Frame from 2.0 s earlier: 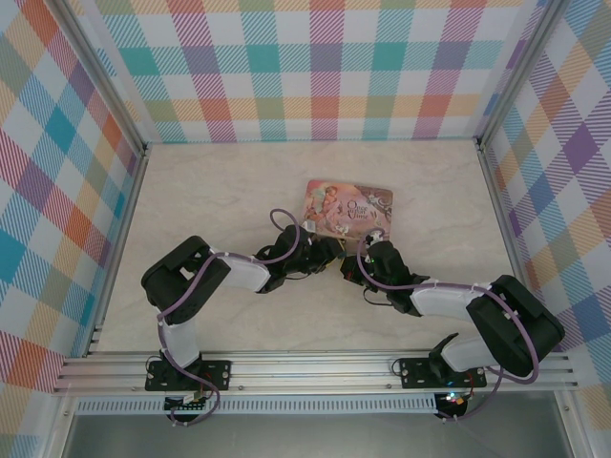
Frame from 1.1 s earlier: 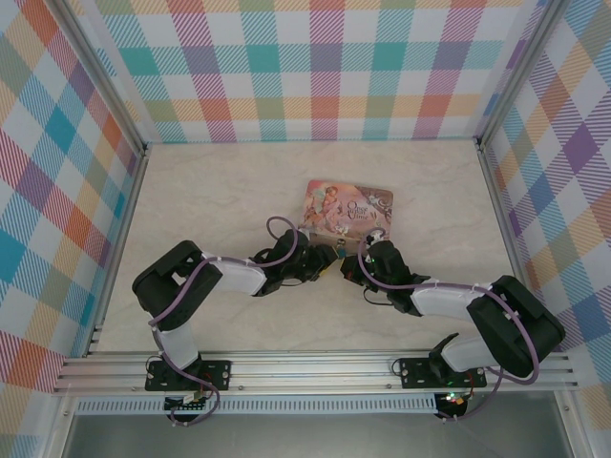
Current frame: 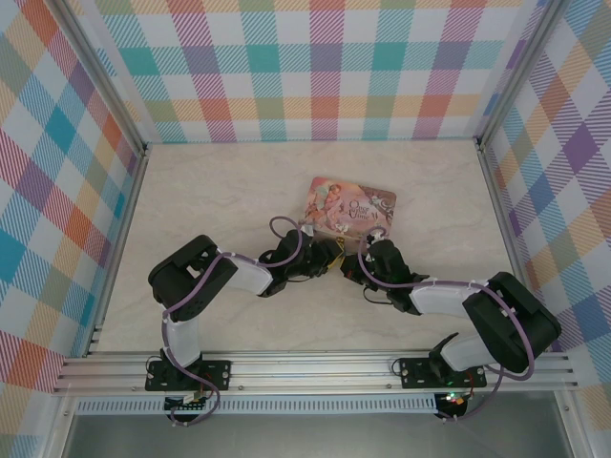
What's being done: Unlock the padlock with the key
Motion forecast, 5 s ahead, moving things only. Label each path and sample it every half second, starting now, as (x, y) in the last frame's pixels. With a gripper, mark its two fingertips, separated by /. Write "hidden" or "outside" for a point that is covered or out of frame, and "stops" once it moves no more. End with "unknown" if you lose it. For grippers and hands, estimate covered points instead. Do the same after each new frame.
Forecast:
robot's right gripper: (341, 263)/(342, 263) (342, 260)/(345, 262) (347, 258)/(360, 262) (356, 252)/(387, 241) (347, 268)/(374, 243) (344, 280)/(356, 260) (343, 275)/(353, 259) (345, 272)/(352, 260) (341, 262)/(347, 252) (343, 260)/(347, 254) (345, 257)/(345, 257)

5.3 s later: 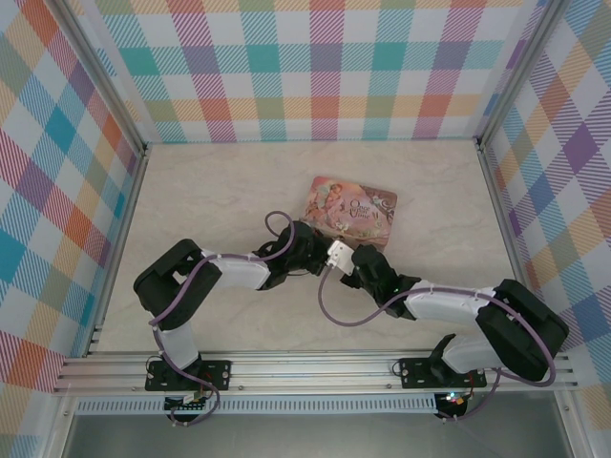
pink illustrated tin box: (349, 215) (347, 213) (347, 214) (347, 214) (347, 213) (347, 213) (346, 214) (343, 215) (339, 216) (332, 218) (325, 220)
robot's left gripper: (340, 249)/(340, 249) (338, 245)/(338, 245) (337, 250)/(338, 250) (326, 249)/(334, 238) (274, 225)/(292, 210) (275, 202)/(301, 192) (292, 201)/(319, 192) (295, 200)/(320, 193) (274, 213)/(299, 206) (263, 228)/(289, 219) (249, 221)/(279, 213)

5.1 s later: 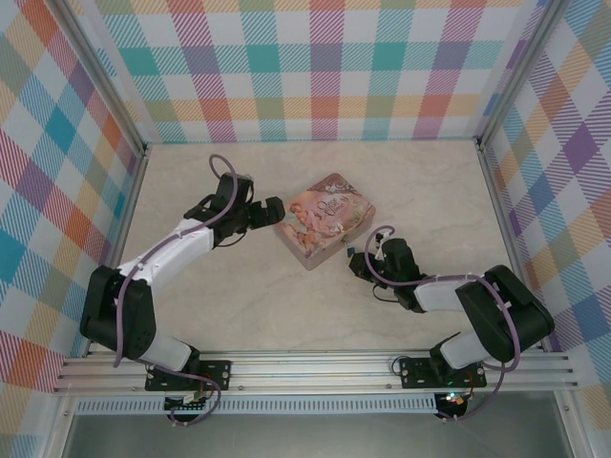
small blue padlock: (350, 251) (345, 250) (340, 249) (340, 249) (340, 249) (339, 247) (339, 245) (338, 242) stops
robot's left gripper: (247, 218)/(277, 210) (239, 211)/(270, 203) (246, 211)/(277, 203) (250, 217)/(281, 209) (252, 219)/(282, 211) (252, 223)/(282, 215) (252, 226)/(282, 218) (252, 226)/(282, 218) (250, 223)/(280, 215) (265, 196)/(296, 191) (281, 184)/(310, 186)
robot's right gripper: (351, 259)/(353, 260) (354, 260)/(363, 263) (345, 254)/(353, 258) (343, 248)/(348, 250) (345, 244)/(348, 246) (347, 240)/(349, 242) (345, 238)/(347, 240) (342, 235)/(344, 236) (348, 232)/(348, 232) (351, 232)/(353, 235) (350, 233)/(356, 237)

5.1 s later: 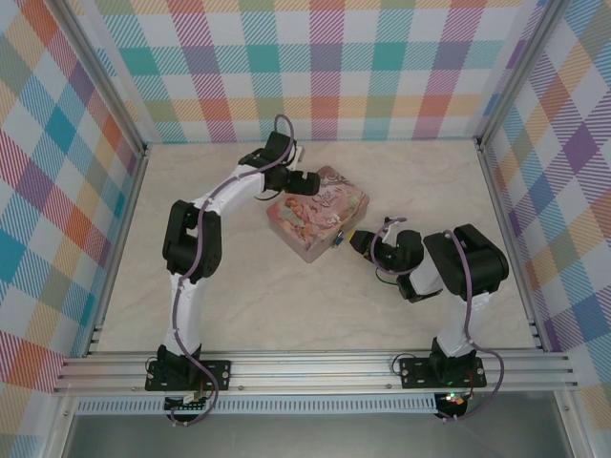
robot's left gripper: (284, 183)/(312, 186) (301, 190)/(318, 196) (305, 193)/(319, 198) (307, 193)/(319, 198) stops

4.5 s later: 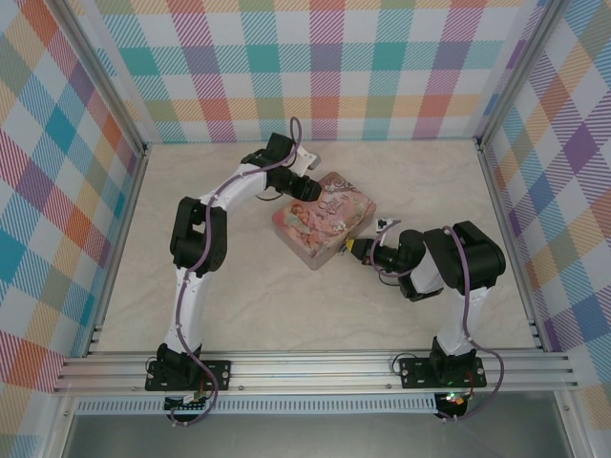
robot's left gripper: (311, 193)/(319, 196) (311, 192)/(319, 196) (310, 192)/(319, 196) (310, 192)/(319, 196) (310, 192)/(319, 196) (310, 192)/(319, 196) (310, 192)/(318, 196) (310, 192)/(318, 196) (301, 185)/(320, 194) (308, 179)/(328, 187) (324, 185)/(340, 191)
robot's right gripper: (347, 242)/(348, 242) (352, 241)/(353, 241) (352, 237)/(359, 237) (343, 236)/(351, 236) (341, 238)/(348, 238) (342, 244)/(347, 244) (345, 248)/(347, 248) (349, 244)/(351, 244) (357, 240)/(366, 239) (357, 243)/(369, 243) (356, 243)/(370, 243)

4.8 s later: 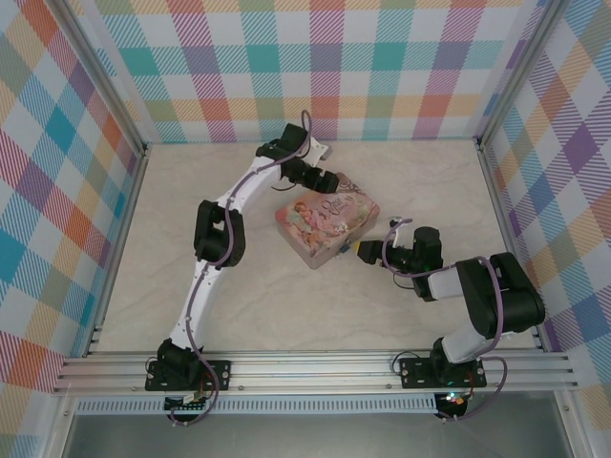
small blue padlock: (345, 247) (345, 249) (345, 252) (339, 256) (336, 258) (338, 259) (338, 259) stops
small silver key: (339, 255) (338, 257) (337, 259) (333, 264) (329, 266) (330, 266) (330, 266) (330, 266) (330, 267) (330, 268) (334, 271)
robot's left gripper: (318, 181)/(336, 188) (326, 188)/(340, 194) (328, 189)/(341, 196) (328, 192)/(340, 199) (327, 194)/(338, 200) (323, 194)/(334, 198) stops
robot's right gripper: (356, 244)/(369, 243) (371, 227)/(390, 227) (366, 213)/(386, 215) (358, 215)/(373, 216) (366, 229)/(383, 228) (348, 267)/(361, 264) (341, 259)/(354, 255) (336, 255)/(348, 252) (334, 256)/(342, 253) stops

